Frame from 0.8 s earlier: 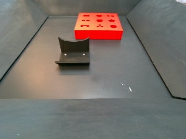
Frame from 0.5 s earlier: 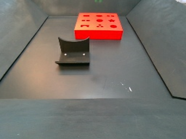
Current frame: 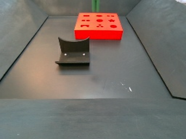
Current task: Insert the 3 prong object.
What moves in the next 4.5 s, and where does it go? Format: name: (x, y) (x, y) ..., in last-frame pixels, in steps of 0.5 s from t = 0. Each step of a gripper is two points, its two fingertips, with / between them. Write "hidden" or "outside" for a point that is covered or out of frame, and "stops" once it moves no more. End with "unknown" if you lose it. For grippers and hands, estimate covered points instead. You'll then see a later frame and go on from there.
green three-prong peg: (96, 6) (96, 11) (102, 13) (101, 13) (101, 13) (101, 13) (100, 13) (100, 13) (101, 14) (101, 17)
robot gripper: outside outside outside outside outside outside outside (94, 2)/(106, 1) (95, 6)/(106, 5) (95, 12)/(106, 10)

